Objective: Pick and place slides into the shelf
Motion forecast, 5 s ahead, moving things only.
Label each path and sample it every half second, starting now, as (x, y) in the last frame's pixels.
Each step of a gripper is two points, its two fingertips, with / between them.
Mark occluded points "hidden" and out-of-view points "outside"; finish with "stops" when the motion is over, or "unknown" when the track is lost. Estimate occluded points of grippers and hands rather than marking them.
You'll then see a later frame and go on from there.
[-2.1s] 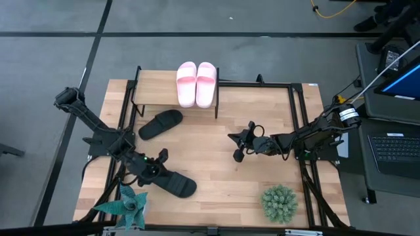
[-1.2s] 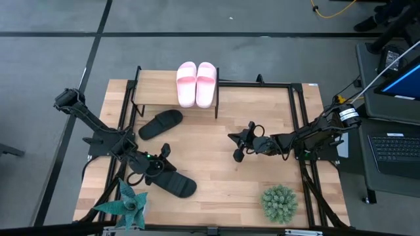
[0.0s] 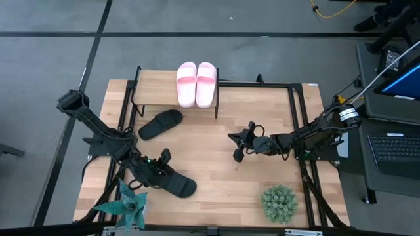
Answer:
robot's left gripper: (174, 172)/(173, 173) (176, 169)/(174, 171) (176, 167)/(173, 172) (176, 167)/(173, 172) (170, 174)/(165, 177) (169, 176)/(165, 179) (169, 175)/(165, 179) (171, 173)/(167, 178) (174, 170)/(170, 174) (176, 174)/(173, 178) (180, 174)/(176, 178)

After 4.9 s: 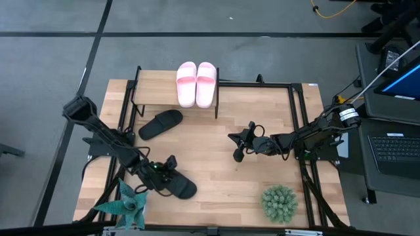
black slide: (175, 184) (175, 184) (177, 179) (177, 170) (178, 163) (179, 156) (178, 141) (173, 119) (168, 99) (166, 91) (164, 83)
robot's left gripper: (179, 175)/(175, 178) (181, 174)/(177, 178) (180, 169)/(180, 169) (179, 156)/(179, 157) (178, 153)/(178, 153) (178, 147)/(178, 147) (174, 131)/(174, 131) (164, 112)/(164, 112) (156, 91)/(156, 91) (151, 79)/(151, 79) (146, 68)/(146, 68)

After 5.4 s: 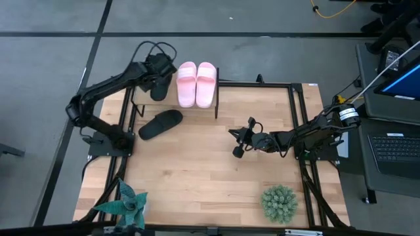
black slide: (163, 77) (165, 80) (167, 82) (168, 84) (168, 85) (169, 86) stops
robot's left gripper: (149, 71)/(149, 71) (153, 75)/(153, 75) (156, 77)/(156, 77) (158, 78)/(158, 78) (159, 79)/(161, 80) (159, 81)/(163, 82) (159, 83)/(164, 85) (160, 79)/(165, 81) (157, 80)/(161, 82) (156, 78)/(156, 78) (157, 82)/(157, 82)

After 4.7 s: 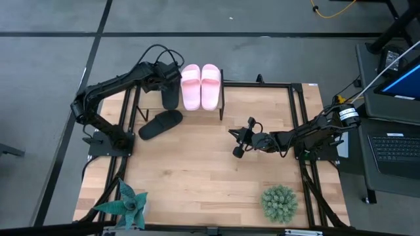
robot's left gripper: (155, 81)/(155, 81) (158, 83)/(158, 83) (161, 83)/(161, 83) (165, 83)/(165, 83) (163, 81)/(163, 81) (165, 83)/(165, 83) (171, 108)/(171, 108) (169, 128)/(169, 128) (166, 133)/(166, 133) stops

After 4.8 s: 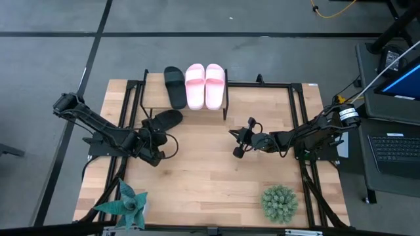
robot's left gripper: (166, 133)/(166, 133) (165, 133)/(165, 133) (164, 127)/(165, 131) (165, 128)/(166, 133) (163, 129)/(163, 134) (155, 129)/(155, 134) (154, 126)/(154, 131) (158, 126)/(158, 131) (163, 121)/(163, 126) stops
robot's right gripper: (229, 132)/(229, 131) (229, 132)/(229, 131) (229, 132)/(229, 131) (230, 132)/(230, 132) (230, 128)/(231, 127) (230, 123)/(231, 123) stops

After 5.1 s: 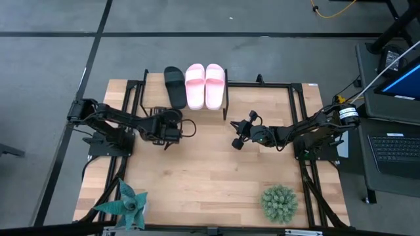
black slide: (161, 125) (161, 124) (161, 123) (162, 125) (176, 129) (186, 127) (177, 101) (163, 85) (155, 83) (153, 86) (154, 88)
robot's left gripper: (163, 119)/(163, 123) (162, 120)/(161, 124) (162, 118)/(162, 122) (163, 122)/(163, 122) (176, 128)/(176, 128) (183, 124)/(183, 124) (169, 97)/(169, 97) (157, 79)/(157, 79) (148, 74)/(148, 74) (146, 80)/(146, 80) (146, 81)/(146, 81)

